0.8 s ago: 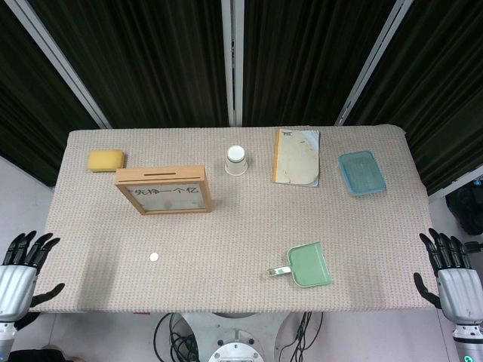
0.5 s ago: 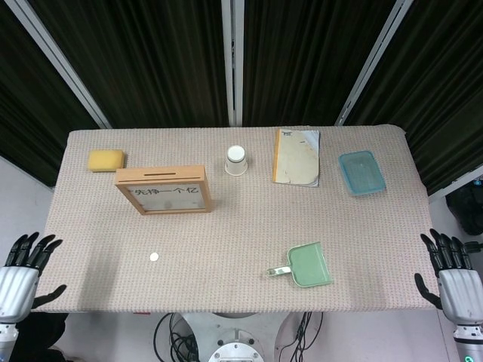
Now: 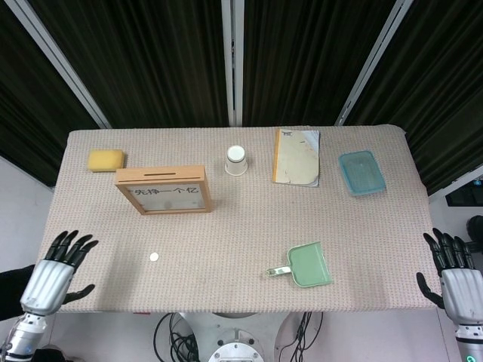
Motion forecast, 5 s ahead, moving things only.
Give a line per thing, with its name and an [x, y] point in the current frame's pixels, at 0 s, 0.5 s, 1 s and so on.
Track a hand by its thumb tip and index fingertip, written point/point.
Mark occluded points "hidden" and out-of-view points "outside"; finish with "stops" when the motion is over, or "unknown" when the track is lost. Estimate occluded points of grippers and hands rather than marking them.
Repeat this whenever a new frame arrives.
silver coin: [154, 257] [154, 257] [154, 257] [154, 257] [154, 257] [154, 257] [154, 257] [154, 257] [154, 256] [150, 255] [126, 241]
left hand: [94, 287]/[97, 242] [145, 280]/[155, 241] [149, 272]/[154, 250] [150, 268]/[152, 257] [151, 266]/[153, 258] [152, 264]/[155, 257] [153, 262]/[155, 255] [153, 260]/[154, 254] [153, 258]/[152, 253] [149, 258]/[147, 254] [125, 244]/[122, 239]
right hand: [419, 274]/[425, 235] [423, 275]/[429, 235] [425, 274]/[432, 235] [427, 275]/[434, 235] [428, 275]/[434, 235] [428, 275]/[436, 235] stops

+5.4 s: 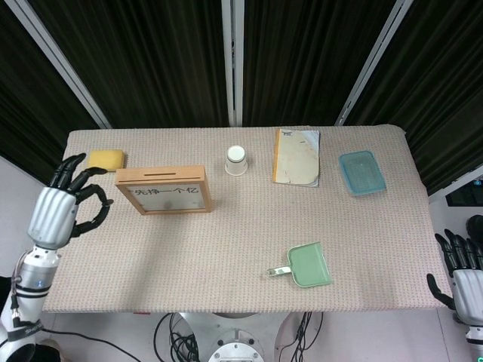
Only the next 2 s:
silver coin: [109, 202] [149, 173] [156, 173] [154, 176] hidden
left hand: [107, 205]/[105, 201] [149, 176]/[146, 171] [156, 174]/[153, 170] [153, 176]/[152, 172] [152, 172]/[155, 168]

